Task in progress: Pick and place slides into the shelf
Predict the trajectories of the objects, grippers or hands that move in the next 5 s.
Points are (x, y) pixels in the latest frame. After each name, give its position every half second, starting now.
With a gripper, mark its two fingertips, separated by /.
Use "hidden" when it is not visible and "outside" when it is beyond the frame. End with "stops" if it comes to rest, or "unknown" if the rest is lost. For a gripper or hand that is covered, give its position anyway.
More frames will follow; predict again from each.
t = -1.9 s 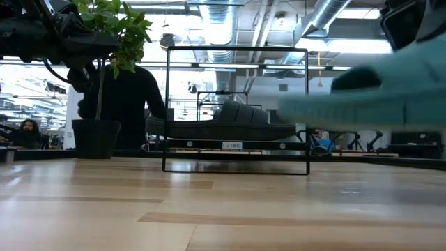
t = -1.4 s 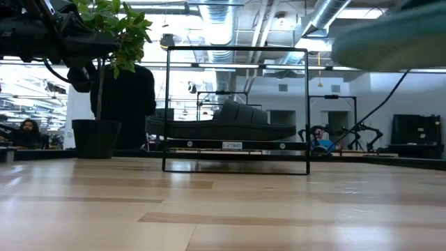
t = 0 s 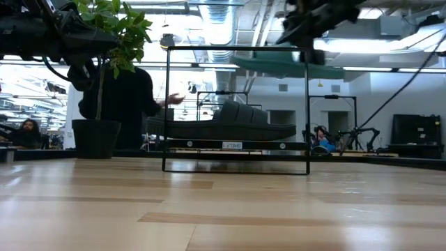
teal slide sandal: (286, 65) (245, 76) (227, 90) (222, 95) (219, 100) (217, 106) (214, 107) (214, 107) (220, 111) (224, 115) (225, 120)
robot's left gripper: (120, 41)/(120, 41) (120, 44)/(120, 44) (120, 46)/(120, 46) (120, 48)/(120, 48) (120, 48)/(120, 48) (118, 47)/(118, 47) (118, 48)/(118, 48) stops
robot's right gripper: (280, 45)/(280, 45) (238, 60)/(238, 60) (221, 78)/(221, 78) (218, 82)/(218, 82) (213, 89)/(213, 90) (214, 99)/(214, 99) (219, 106)/(219, 106) (220, 107)/(220, 107) (215, 105)/(215, 105) (215, 105)/(216, 106) (214, 103)/(219, 108)

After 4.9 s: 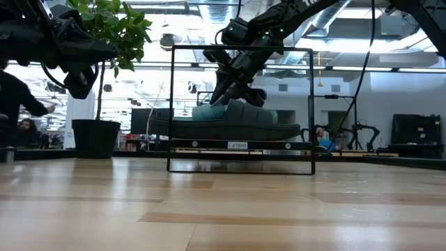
robot's left gripper: (118, 50)/(118, 50) (118, 53)/(118, 53) (117, 55)/(117, 55) (119, 35)/(119, 35) (118, 13)/(118, 13) (118, 14)/(118, 14) outside outside (94, 9)/(94, 9) stops
robot's right gripper: (215, 104)/(218, 107) (214, 98)/(222, 106) (221, 95)/(227, 100) (242, 18)/(243, 19) outside (318, 11)/(318, 11) (363, 20)/(363, 20) (392, 19)/(392, 19) outside (422, 5)/(421, 5) (430, 13)/(429, 13)

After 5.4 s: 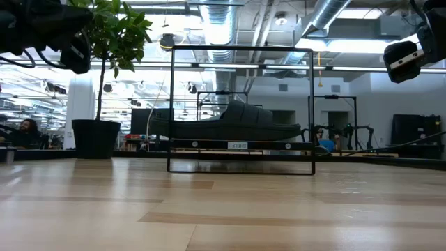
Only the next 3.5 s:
robot's left gripper: (91, 13)/(91, 13) (91, 38)/(91, 38) stops

